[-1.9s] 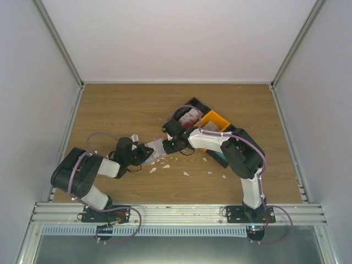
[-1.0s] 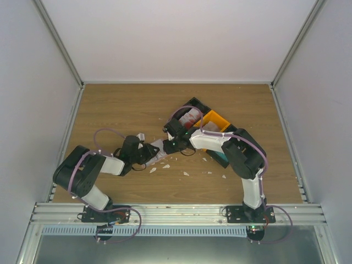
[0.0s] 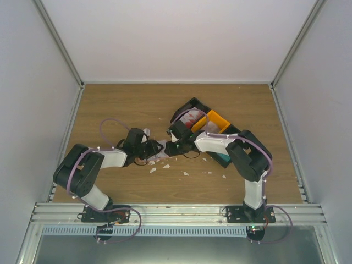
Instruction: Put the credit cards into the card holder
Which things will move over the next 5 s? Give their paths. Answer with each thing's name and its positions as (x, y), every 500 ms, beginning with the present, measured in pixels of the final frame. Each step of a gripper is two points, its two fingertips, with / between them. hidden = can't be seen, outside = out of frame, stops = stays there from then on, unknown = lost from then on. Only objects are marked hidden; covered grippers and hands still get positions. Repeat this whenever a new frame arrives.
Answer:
robot's left gripper: (158, 150)/(163, 147) (152, 149)/(163, 145) (137, 144)/(153, 139) (125, 149)/(141, 141) (128, 158)/(138, 152) (137, 154)/(143, 150) (139, 155)/(145, 151) (140, 156)/(145, 153) (141, 156)/(146, 153) (142, 155)/(146, 152) (145, 154)/(149, 151)
robot's right gripper: (165, 152)/(170, 151) (167, 146)/(175, 145) (165, 146)/(174, 145) (144, 154)/(152, 150) (144, 156)/(150, 153) (149, 155)/(155, 152) (152, 153)/(154, 152) (155, 152)/(155, 152) stops

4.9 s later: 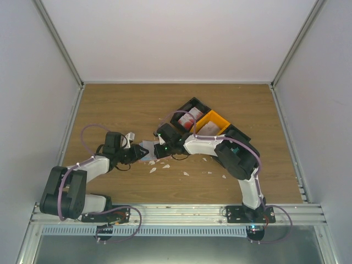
black and orange three-bin tray: (210, 132) (210, 132) (210, 132) (210, 132) (210, 132) (210, 131) (205, 128) (205, 128) stops
teal credit card: hidden (225, 150) (225, 150) (225, 150) (225, 150) (225, 151) (219, 147) (219, 147) (217, 148) stops
teal credit card: hidden hidden hidden (225, 150) (225, 150) (225, 151) (219, 147) (219, 147) (217, 148) stops
robot's left gripper: (144, 154)/(148, 151) (147, 152)/(152, 149) (154, 149)/(160, 146) (153, 148)/(160, 144) (151, 144)/(160, 141) (159, 150)/(166, 148) (158, 150)/(166, 148) (159, 151)/(166, 149) stops
robot's right gripper: (156, 153)/(156, 153) (160, 146)/(163, 145) (176, 136)/(180, 135) (186, 131)/(194, 130) (212, 134)/(222, 134) (215, 145)/(222, 146) (210, 141)/(218, 141) (212, 144)/(218, 144) (212, 146)/(216, 146) (209, 148)/(212, 148) (203, 150)/(209, 150)

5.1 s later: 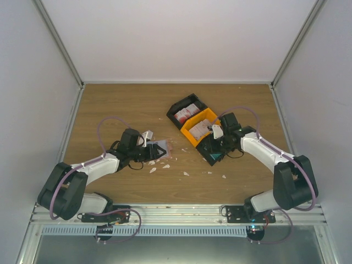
robot's left gripper: (159, 154)/(166, 152) (158, 154)/(165, 152) (158, 155)/(165, 153) (158, 155)/(165, 153) (158, 155)/(165, 153) (158, 155)/(165, 153) (159, 155)/(166, 153) (159, 155)/(166, 154) (159, 156)/(166, 154) (159, 156)/(166, 154) (165, 153)/(174, 152)
robot's right gripper: (201, 150)/(208, 150) (202, 147)/(211, 146) (198, 154)/(209, 151) (199, 155)/(208, 153) (201, 155)/(208, 153) (202, 154)/(208, 153) (203, 154)/(208, 153) (201, 154)/(211, 151) (200, 153)/(207, 151) (203, 152)/(207, 151) (211, 144)/(211, 144)

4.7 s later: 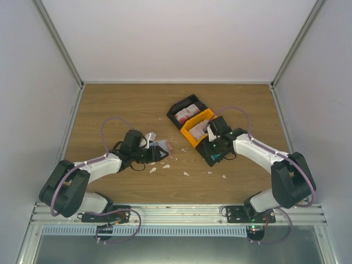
teal credit card: (215, 149) (217, 143) (218, 138) (213, 137) (209, 137) (207, 138) (206, 138) (204, 138) (202, 137) (200, 136) (198, 136)
robot's left gripper: (161, 156)/(168, 154) (168, 149)/(179, 149) (178, 141)/(189, 143) (196, 143)/(206, 144) (201, 144)/(209, 143) (203, 143)/(208, 142) (205, 138)/(208, 137) (204, 134)/(204, 134) (202, 134)/(202, 134) (201, 134)/(201, 134) (197, 134)/(198, 134)
robot's right gripper: (206, 150)/(207, 150) (215, 140)/(215, 140) (221, 133)/(221, 133) (215, 133)/(215, 133) (212, 133)/(212, 133) (209, 132)/(209, 132) (207, 134)/(207, 134) (208, 131)/(209, 131) (209, 130)/(210, 130) (209, 132)/(210, 132) (207, 141)/(207, 139)

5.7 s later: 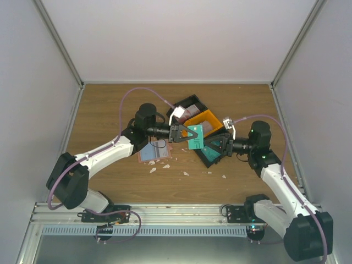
teal credit card: (195, 137) (194, 136) (192, 135) (192, 135) (191, 135) (191, 136) (192, 134) (186, 133) (177, 133) (162, 137) (141, 149)
teal credit card: (215, 149) (215, 149) (215, 149) (215, 149) (215, 149) (215, 149) (214, 149) (208, 140) (200, 127) (187, 126) (159, 146)
robot's left gripper: (197, 135)/(197, 135) (196, 136)/(196, 136) (193, 133)/(193, 133) (193, 133)/(193, 134) (193, 134)/(193, 134) (193, 135)/(193, 135) (193, 132)/(193, 133) (190, 128)/(190, 128) (183, 128)/(183, 127) (159, 134)/(159, 134) (140, 147)/(140, 147)
robot's right gripper: (204, 142)/(204, 141) (201, 142)/(202, 141) (202, 141)/(204, 138) (201, 142)/(202, 139) (200, 142)/(201, 139) (197, 143)/(198, 140) (196, 139)/(196, 138) (195, 135)/(195, 135) (196, 127)/(196, 127) (192, 129)/(192, 129) (162, 149)/(162, 149)

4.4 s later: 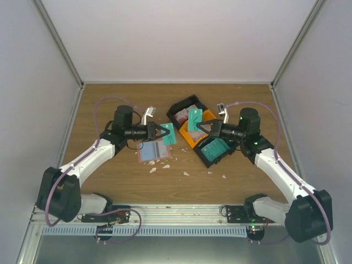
teal credit card: (168, 134) (146, 146) (140, 151) (138, 153) stops
teal credit card: (195, 120) (165, 141) (158, 146) (156, 147) (153, 148) (150, 149) (147, 150) stops
robot's left gripper: (169, 132)/(169, 132) (142, 146)/(143, 146) (137, 152)/(138, 152) (136, 152)/(136, 152) stops
robot's right gripper: (197, 125)/(197, 125) (165, 148)/(165, 148) (160, 149)/(160, 149) (160, 151)/(160, 151) (158, 152)/(158, 152) (154, 153)/(154, 153) (149, 153)/(149, 153) (147, 153)/(147, 153) (147, 152)/(150, 152) (150, 149)/(155, 149) (147, 147)/(152, 146)

